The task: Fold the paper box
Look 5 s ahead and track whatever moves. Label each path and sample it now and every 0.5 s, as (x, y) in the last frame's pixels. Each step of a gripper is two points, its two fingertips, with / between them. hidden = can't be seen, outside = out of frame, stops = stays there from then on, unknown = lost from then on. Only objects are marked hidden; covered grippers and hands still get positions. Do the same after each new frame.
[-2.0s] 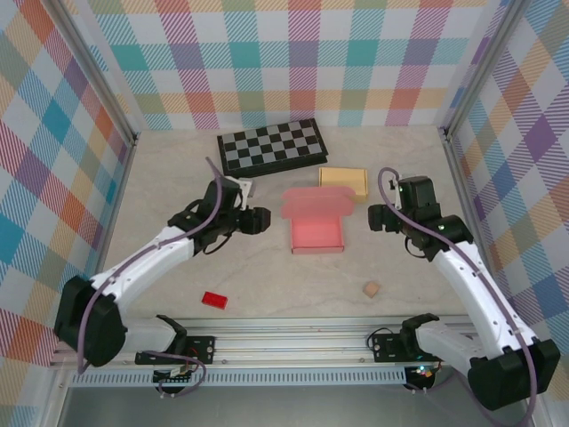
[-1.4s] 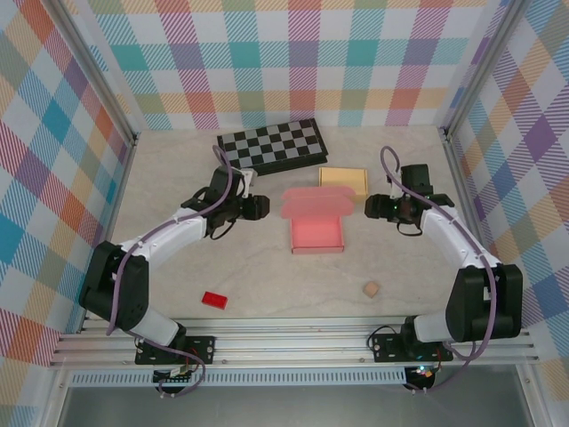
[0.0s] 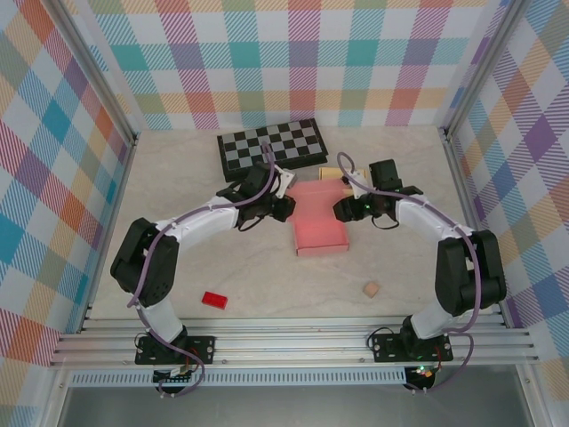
pink paper box: (320, 218) (315, 214) (317, 223) (313, 225) (307, 225) (304, 227) (306, 232) (300, 232) (297, 243) (295, 250) (293, 251)
robot's left gripper: (291, 206)/(293, 206) (286, 202)/(288, 203) (289, 215)/(291, 215) (294, 223)/(296, 224) (286, 222)/(286, 222) (280, 214)/(281, 214) (280, 218)/(280, 218) (282, 211)/(282, 211) (278, 223)/(278, 223) (274, 230)/(274, 230) (265, 247)/(270, 248)
robot's right gripper: (334, 211)/(344, 207) (329, 205)/(340, 202) (325, 218)/(338, 217) (328, 226)/(341, 225) (332, 228)/(351, 223) (333, 187)/(362, 190) (318, 206)/(339, 220) (308, 209)/(328, 226) (304, 223)/(324, 240) (299, 234)/(319, 247) (301, 249)/(321, 260)

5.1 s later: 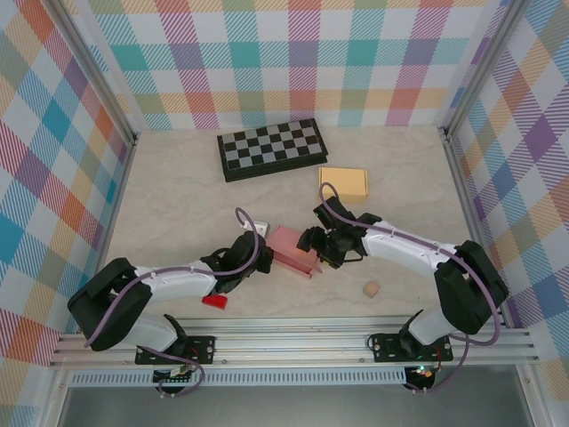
pink paper box: (293, 251) (298, 250) (300, 251) (300, 252) (294, 249) (286, 243) stops
robot's left gripper: (265, 247)/(270, 248) (251, 248)/(264, 250) (243, 243)/(263, 243) (254, 240)/(276, 238) (253, 244)/(275, 241) (248, 238)/(275, 229) (253, 239)/(280, 229) (253, 243)/(280, 234) (251, 246)/(279, 234) (246, 253)/(273, 238) (250, 248)/(277, 233)
robot's right gripper: (302, 249)/(321, 259) (307, 251)/(326, 261) (309, 252)/(329, 262) (310, 254)/(331, 261) (303, 250)/(325, 254) (293, 238)/(313, 238) (296, 234)/(315, 234) stops

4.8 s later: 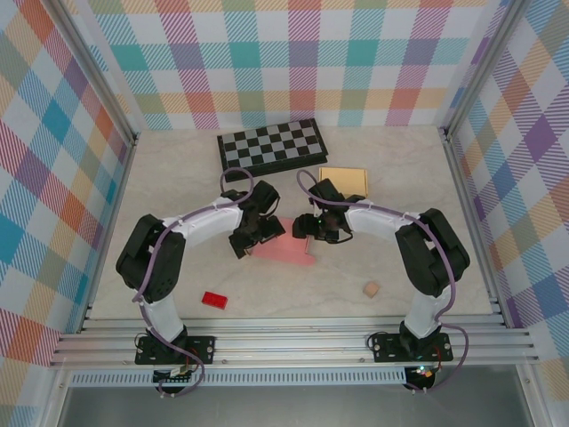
robot's right gripper: (297, 235)/(317, 237) (297, 234)/(317, 237) (297, 235)/(317, 237) (297, 235)/(317, 237) (303, 236)/(322, 240) (305, 250)/(320, 256) (299, 249)/(312, 254) (298, 255)/(308, 259) (302, 257)/(309, 259) stops

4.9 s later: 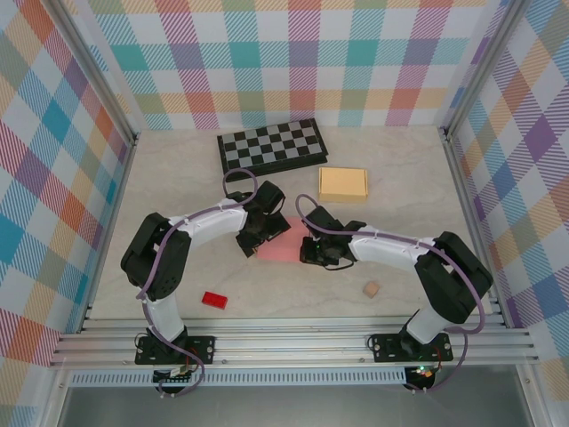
robot's right gripper: (305, 256)/(310, 257) (307, 255)/(312, 255) (314, 250)/(320, 250) (313, 246)/(323, 246) (305, 234)/(322, 237) (298, 245)/(314, 248) (289, 252)/(304, 255) (291, 252)/(305, 254) stops

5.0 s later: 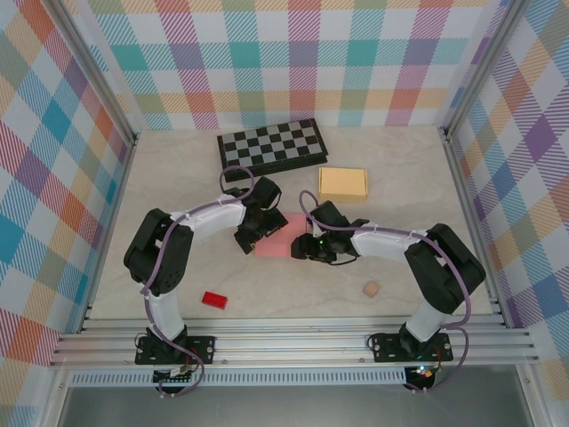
robot's left gripper: (254, 248)/(279, 230) (255, 247)/(280, 230) (257, 245)/(282, 228) (257, 245)/(282, 228) (257, 244)/(282, 228) (257, 244)/(282, 227) (258, 244)/(282, 227) (258, 243)/(283, 227) (259, 242)/(283, 225) (257, 238)/(283, 223) (259, 226)/(287, 215)
robot's right gripper: (293, 254)/(308, 256) (293, 255)/(309, 257) (296, 257)/(311, 260) (301, 251)/(314, 252) (301, 249)/(312, 251) (303, 249)/(310, 249) (305, 247)/(312, 248) (306, 246)/(313, 247) (312, 246)/(321, 249) (321, 248)/(331, 251) (323, 250)/(333, 253)

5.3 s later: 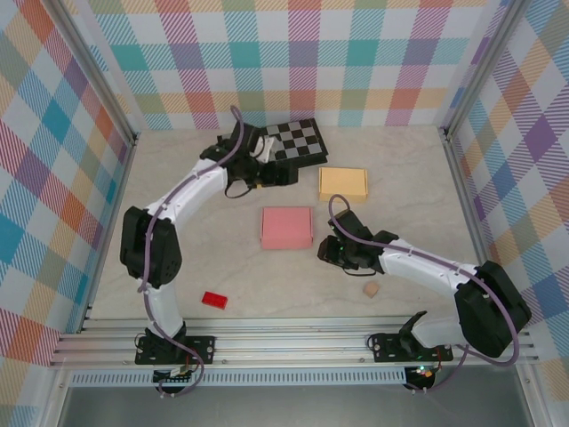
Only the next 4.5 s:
robot's left gripper: (271, 183)/(295, 180) (280, 199)/(295, 197) (278, 211)/(292, 208) (264, 220)/(281, 213) (264, 205)/(280, 199) (278, 210)/(295, 207) (281, 212)/(299, 209) (284, 210)/(302, 206) (281, 212)/(300, 207) (261, 218)/(280, 212)
robot's right gripper: (322, 253)/(331, 256) (315, 251)/(316, 251) (309, 241)/(309, 241) (304, 210)/(304, 210) (323, 215)/(324, 215) (317, 226)/(318, 226) (309, 225)/(310, 225) (311, 217)/(311, 218) (314, 224)/(314, 224) (326, 242)/(326, 242)

